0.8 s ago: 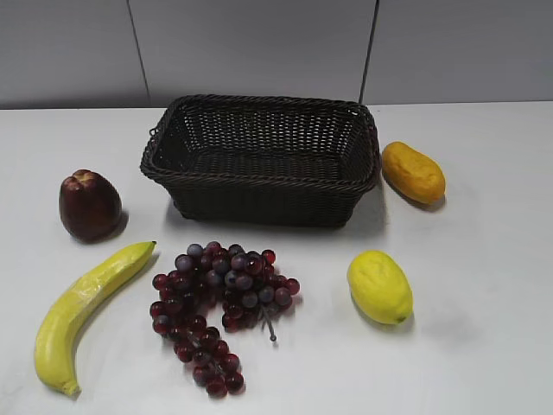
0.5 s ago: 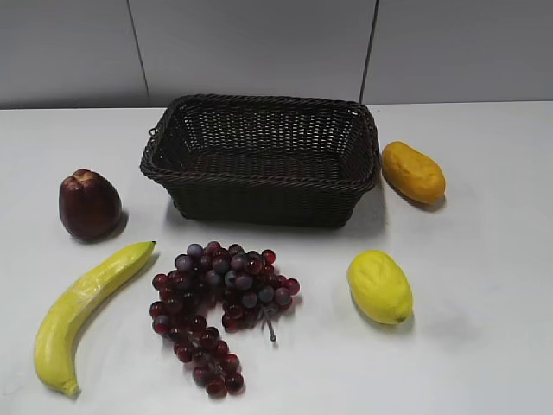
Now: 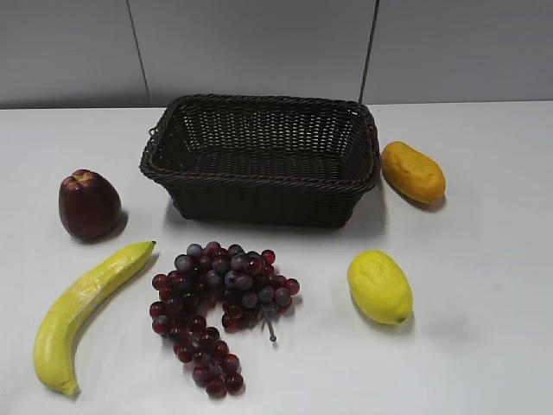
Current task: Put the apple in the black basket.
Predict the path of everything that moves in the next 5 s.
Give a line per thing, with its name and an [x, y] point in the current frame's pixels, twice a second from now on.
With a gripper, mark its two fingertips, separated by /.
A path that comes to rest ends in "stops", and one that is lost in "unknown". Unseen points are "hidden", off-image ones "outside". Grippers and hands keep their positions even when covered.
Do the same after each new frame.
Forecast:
dark red apple: [90, 205] [90, 205] [90, 205] [90, 205] [91, 205] [89, 195] [83, 129] [128, 32] [191, 93] [254, 154] [255, 157]
robot's left gripper: outside outside outside [35, 148]/[79, 161] [67, 186]/[112, 199] [75, 193]/[109, 203] [49, 111]/[87, 123] outside [235, 78]/[267, 95] [244, 142]/[272, 158] [241, 134]/[278, 154]

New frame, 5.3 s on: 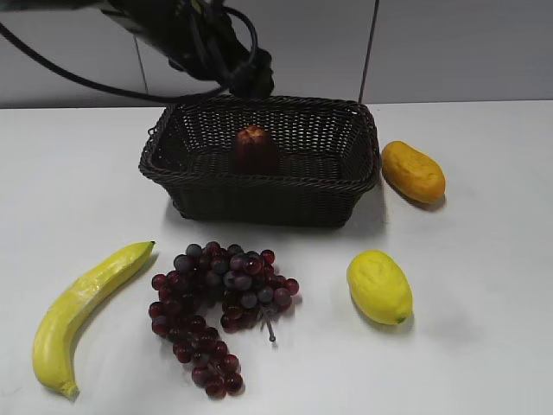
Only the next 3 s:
robot's left gripper: [226, 76]/[267, 95] [62, 63]/[107, 72] outside/[5, 121] outside outside outside outside

